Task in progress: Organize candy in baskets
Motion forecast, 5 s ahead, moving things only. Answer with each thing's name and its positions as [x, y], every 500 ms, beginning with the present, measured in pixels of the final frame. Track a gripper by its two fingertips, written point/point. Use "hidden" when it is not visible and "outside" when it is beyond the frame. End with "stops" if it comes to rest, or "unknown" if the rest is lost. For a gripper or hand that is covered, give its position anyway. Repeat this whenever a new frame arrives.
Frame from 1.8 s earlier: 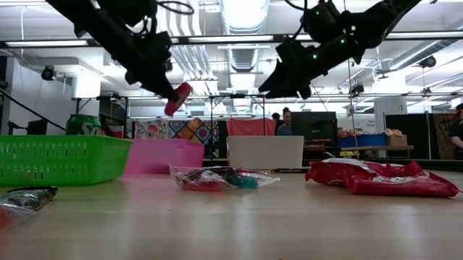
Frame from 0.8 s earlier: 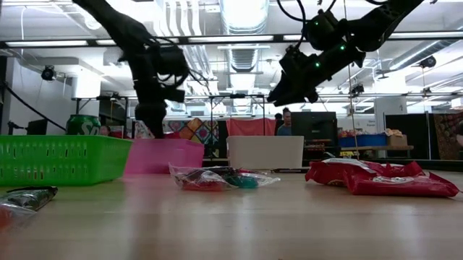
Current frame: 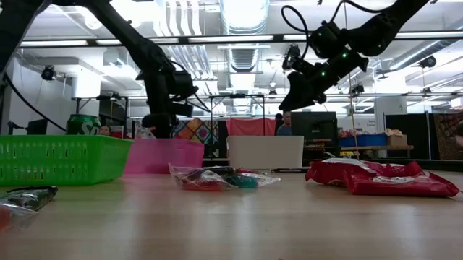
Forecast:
brown Hershey's chocolate bar: [289, 170] [289, 170] [289, 170] [289, 170] [289, 170] [289, 170] [289, 170] [289, 170] [289, 168] [289, 155] [288, 148]
robot's left gripper: [168, 152]/[168, 152] [168, 152]/[168, 153] [176, 130]/[176, 126] [154, 146]/[154, 146] [162, 129]/[162, 129] [177, 97]/[177, 97] [194, 71]/[194, 71] [203, 78]/[203, 77] [210, 67]/[210, 66] [211, 62]/[211, 61] [212, 58]/[212, 57]
robot's right gripper: [280, 109]/[286, 110] [286, 112]/[291, 113] [285, 106]/[291, 112] [281, 105]/[285, 109] [279, 111]/[279, 117] [293, 140]/[292, 141] [299, 151]/[298, 151] [292, 172]/[293, 170] [295, 182]/[295, 182] [291, 162]/[291, 161] [286, 132]/[286, 132]

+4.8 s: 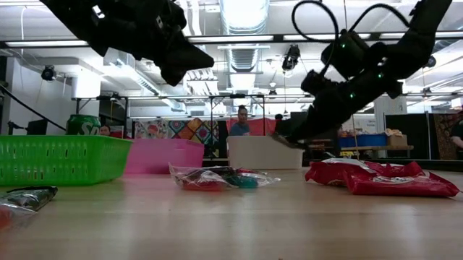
brown Hershey's chocolate bar: [290, 142] [285, 157] [281, 170] [281, 170] [280, 169] [281, 169] [268, 139] [261, 126] [253, 112] [252, 106] [246, 87]
robot's left gripper: [211, 61]/[211, 60] [213, 60]/[213, 60] [217, 59]/[217, 59] [217, 59]/[217, 59] [217, 59]/[217, 58] [217, 59]/[217, 59] [226, 80]/[225, 79] [231, 121]/[233, 116] [238, 109]/[240, 102] [239, 103]/[239, 102] [223, 81]/[223, 81]
robot's right gripper: [288, 141]/[288, 141] [286, 135]/[286, 136] [278, 153]/[278, 153] [276, 172]/[280, 169] [281, 184]/[282, 183] [277, 166]/[277, 166] [262, 135]/[262, 135] [252, 115]/[252, 115] [245, 105]/[245, 105] [245, 104]/[245, 104] [250, 73]/[253, 83]

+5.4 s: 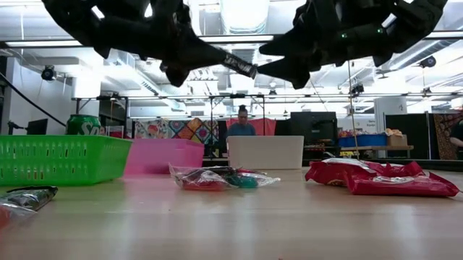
brown Hershey's chocolate bar: [238, 64] [247, 64] [249, 65] [253, 86] [259, 121] [265, 127] [269, 131] hidden hidden hidden hidden
robot's left gripper: [224, 56]/[224, 56] [234, 60]/[234, 60] [234, 60]/[234, 59] [210, 71]/[210, 66] [177, 78]/[178, 78] [174, 87]/[176, 83] [173, 88]/[176, 83] [173, 89]/[176, 84] [179, 74]/[181, 69] [188, 43]/[186, 36] [205, 80]/[204, 74]
robot's right gripper: [259, 54]/[257, 71] [249, 59]/[248, 73] [249, 67]/[249, 68] [254, 92]/[254, 92] [262, 121]/[262, 121] [270, 133]/[271, 133] [267, 132]/[268, 132] [261, 136]/[268, 140] [255, 86]/[258, 95] [292, 69]/[289, 80] [311, 89]/[308, 98]

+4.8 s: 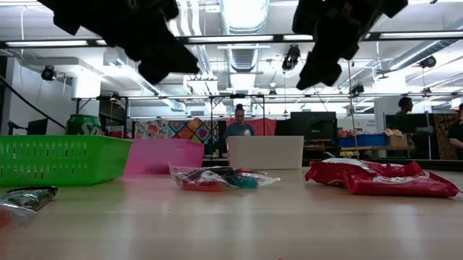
teal candy in clear wrapper: [246, 180] [246, 180] [246, 180] [247, 180] [249, 180] [250, 176] [254, 178] stops
dark wrapped candy bar: [216, 173] [216, 173] [216, 173] [216, 174] [216, 175] [207, 177] [192, 181] [184, 183] stops
robot's left gripper: [197, 71]/[196, 65] [175, 99]/[170, 92] [209, 131]/[205, 130] [215, 147]/[212, 148] [215, 173]/[212, 178] [214, 176]/[213, 179] [211, 151]/[211, 151] [191, 153]/[187, 153] [188, 163]/[174, 167] [190, 180]/[178, 185] [184, 185]/[180, 186]
robot's right gripper: [303, 79]/[300, 88] [312, 92]/[309, 101] [312, 93]/[308, 102] [314, 98]/[311, 106] [309, 97]/[306, 105] [308, 97]/[305, 105] [298, 88]/[296, 97] [293, 90]/[293, 100] stops

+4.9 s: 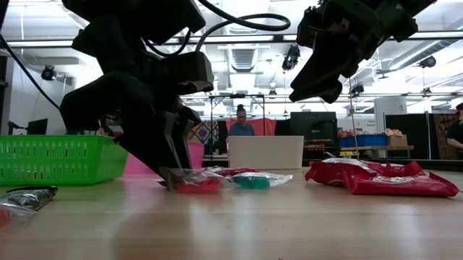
dark wrapped candy bar: [183, 182] [185, 180] [189, 179] [185, 180] [185, 180] [185, 180] [186, 179] [187, 178] [189, 172] [192, 165] [189, 141]
robot's left gripper: [185, 184]/[178, 187] [184, 175]/[184, 175] [181, 168]/[181, 168] [179, 163]/[179, 163] [179, 164]/[174, 166] [179, 179]/[169, 186] [175, 184]/[173, 186] [179, 182]/[179, 182] [183, 175]/[183, 175] [189, 155]/[189, 155] [189, 153]/[189, 153]
robot's right gripper: [293, 89]/[291, 99] [286, 83]/[287, 95] [275, 97]/[278, 109] [278, 110]/[283, 123] [278, 110]/[283, 123] [279, 111]/[282, 123] [278, 111]/[282, 123] [278, 112]/[282, 124] [276, 109]/[279, 121] [274, 109]/[277, 120] [272, 107]/[275, 118]

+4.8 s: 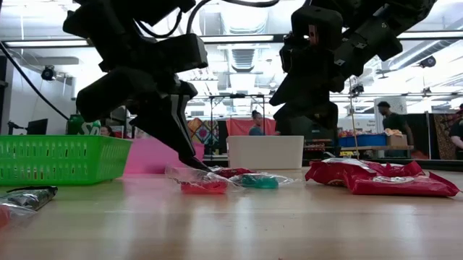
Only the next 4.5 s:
dark wrapped candy bar: [193, 162] [183, 109] [173, 56] [167, 24] hidden hidden hidden hidden hidden hidden
robot's left gripper: [188, 154]/[188, 154] [191, 151]/[191, 151] [196, 104]/[196, 104] [177, 34]/[177, 34] [161, 30]/[161, 30] [165, 36]/[165, 36] [166, 38]/[166, 38] [166, 40]/[166, 40] [174, 56]/[174, 56] [174, 44]/[174, 44]
robot's right gripper: [272, 107]/[275, 118] [272, 107]/[275, 118] [265, 105]/[266, 113] [239, 106]/[240, 112] [210, 129]/[213, 133] [205, 130]/[208, 134] [205, 130]/[208, 133] [206, 132]/[208, 134] [207, 138]/[209, 141] [207, 138]/[209, 141]

